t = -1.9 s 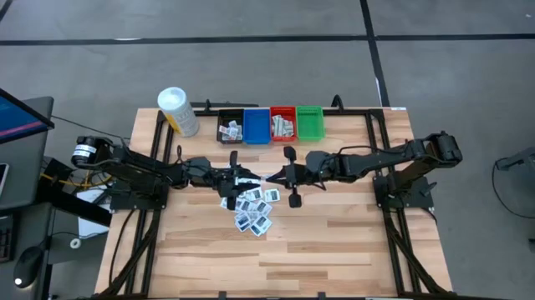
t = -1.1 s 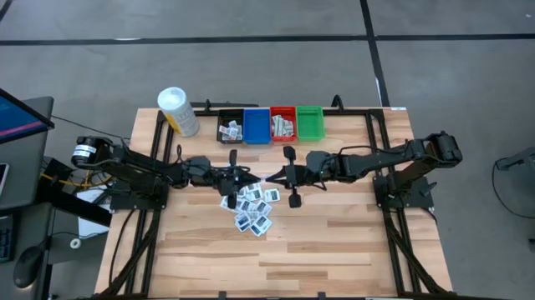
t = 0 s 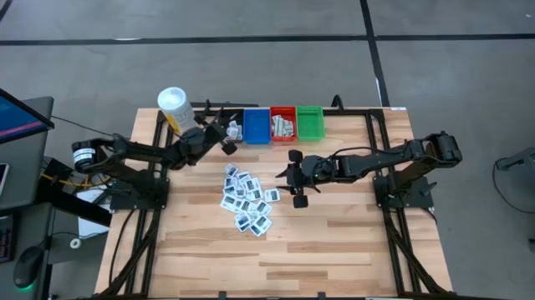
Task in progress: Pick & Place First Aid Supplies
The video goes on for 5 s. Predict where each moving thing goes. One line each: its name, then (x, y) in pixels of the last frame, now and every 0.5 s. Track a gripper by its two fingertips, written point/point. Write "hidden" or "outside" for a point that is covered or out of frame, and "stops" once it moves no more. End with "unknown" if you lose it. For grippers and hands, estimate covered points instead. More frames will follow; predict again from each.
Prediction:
robot's left gripper: (231, 119)/(231, 119) (232, 119)/(234, 121) (227, 116)/(232, 120) (247, 150)/(248, 156) (251, 167)/(251, 174) (251, 168)/(251, 175) (251, 168)/(251, 175) (251, 168)/(252, 174) (254, 169)/(254, 176) (257, 180)/(256, 187) (263, 189)/(261, 196)
robot's right gripper: (277, 187)/(276, 178) (277, 186)/(276, 178) (278, 186)/(278, 179) (275, 202)/(274, 195) (277, 200)/(275, 194) (280, 198)/(280, 196) (279, 197)/(279, 197) (286, 197)/(286, 197) (287, 200)/(287, 200) (281, 205)/(281, 205) (276, 204)/(276, 204)

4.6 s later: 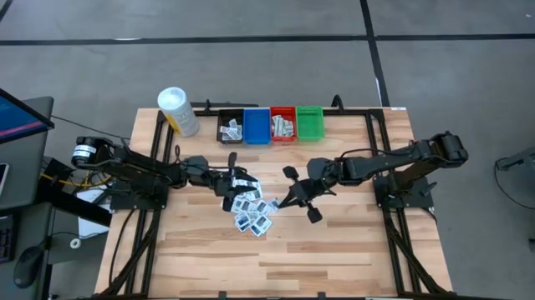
small white wipe packet: (273, 206) (272, 205) (271, 204) (271, 202) (272, 201) (268, 205) (240, 219) (240, 219) (251, 208) (268, 148) (256, 115)
robot's left gripper: (258, 181)/(257, 188) (267, 190)/(265, 197) (271, 191)/(270, 197) (270, 196)/(268, 203) (270, 198)/(270, 199) (270, 197)/(270, 197) (240, 216)/(240, 216) (242, 214)/(241, 215) (253, 206)/(253, 207) (268, 143)/(269, 143) (252, 111)/(252, 111)
robot's right gripper: (280, 206)/(280, 206) (276, 204)/(276, 204) (277, 206)/(277, 206) (276, 201)/(276, 201) (276, 201)/(276, 201) (281, 196)/(279, 189) (289, 188)/(288, 181) (289, 188)/(288, 181) (296, 190)/(296, 184) (302, 182)/(302, 176) (299, 172)/(300, 166)

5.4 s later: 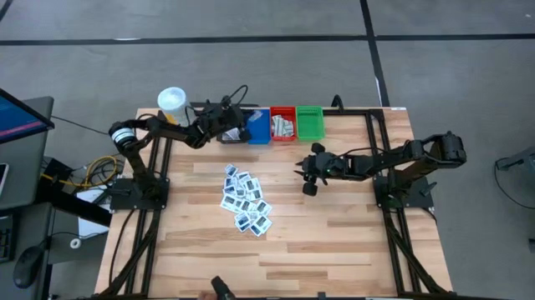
small white wipe packet: (255, 116) (256, 125) stops
small white wipe packet: (263, 208) (263, 208) (263, 208) (263, 208) (263, 207) (263, 207) (267, 203) (267, 202) (270, 184) (269, 172) (271, 172)
robot's left gripper: (254, 110)/(255, 112) (256, 118)/(259, 124) (253, 152)/(254, 158) (254, 169)/(254, 174) (254, 169)/(254, 175) (254, 169)/(254, 175) (254, 169)/(254, 175) (254, 169)/(254, 175) (253, 167)/(254, 171) (257, 164)/(259, 168) (268, 168)/(269, 172)
robot's right gripper: (295, 170)/(296, 164) (293, 172)/(294, 166) (284, 184)/(284, 178) (272, 208)/(270, 201) (264, 211)/(262, 205) (269, 207)/(267, 202) (273, 205)/(271, 200) (273, 203)/(273, 202) (275, 185)/(275, 185) (271, 173)/(271, 173) (270, 172)/(271, 172)

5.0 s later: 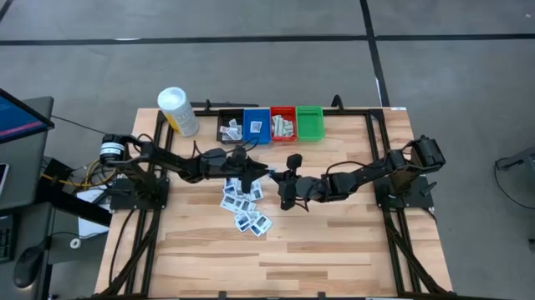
small white wipe packet: (271, 172) (271, 171) (271, 171) (271, 171) (270, 171) (267, 153) (254, 127) (250, 124) (258, 133) stops
robot's left gripper: (268, 168)/(269, 172) (270, 169)/(270, 173) (270, 169)/(270, 173) (270, 170)/(270, 170) (269, 170)/(269, 170) (266, 156)/(267, 157) (251, 124)/(252, 125) (248, 119)/(249, 121) (248, 119)/(250, 121) (252, 132)/(254, 134) (247, 162)/(248, 165)
robot's right gripper: (270, 172)/(271, 172) (272, 172)/(272, 171) (271, 173)/(271, 172) (271, 173)/(271, 172) (275, 176)/(275, 172) (283, 181)/(284, 172) (282, 184)/(283, 175) (280, 182)/(281, 173) (280, 182)/(281, 174) (276, 184)/(276, 176) (259, 195)/(260, 187)

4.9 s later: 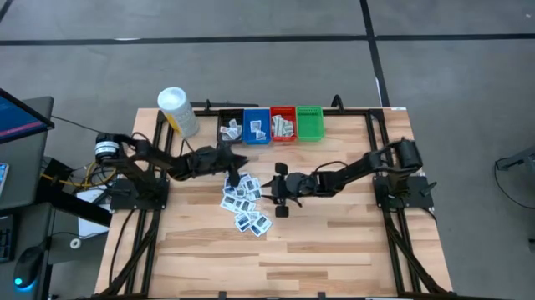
small white wipe packet: (262, 223) (262, 223) (261, 223) (261, 223) (262, 219) (268, 220) (269, 215) (264, 209) (259, 202) (254, 195) (252, 173)
robot's left gripper: (248, 158)/(249, 161) (246, 170)/(246, 172) (248, 184)/(248, 187) (248, 191)/(248, 194) (247, 194)/(248, 197) (247, 194)/(248, 197) (247, 195)/(248, 198) (251, 195)/(251, 202) (252, 198)/(252, 205) (253, 192)/(253, 195) (252, 173)/(252, 173)
robot's right gripper: (261, 193)/(262, 185) (256, 205)/(256, 198) (261, 216)/(260, 209) (264, 219)/(263, 212) (265, 215)/(265, 215) (268, 215)/(268, 215) (269, 209)/(269, 209) (262, 201)/(262, 201) (256, 195)/(256, 195) (255, 194)/(255, 193) (268, 194)/(269, 185)

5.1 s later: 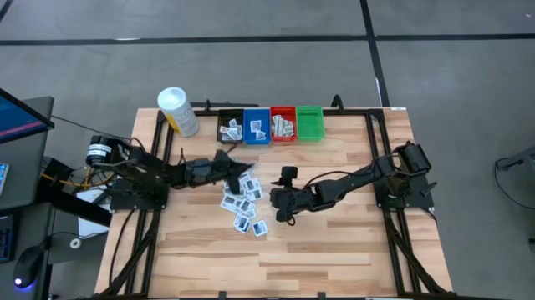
small white wipe packet: (252, 167) (258, 131) (258, 127) (257, 131) stops
robot's left gripper: (251, 165)/(251, 165) (254, 128)/(254, 128) (259, 119)/(260, 120) (252, 133)/(255, 136) (246, 165)/(248, 169) (246, 168)/(247, 173) (247, 167)/(248, 172) (246, 167)/(248, 172) (247, 167)/(248, 172) (247, 169)/(249, 173) (246, 165)/(248, 169)
robot's right gripper: (271, 194)/(272, 185) (277, 186)/(279, 178) (277, 183)/(278, 175) (266, 190)/(266, 181) (262, 181)/(262, 173) (261, 177)/(261, 169) (253, 182)/(253, 175) (252, 185)/(252, 179) (257, 182)/(257, 182) stops

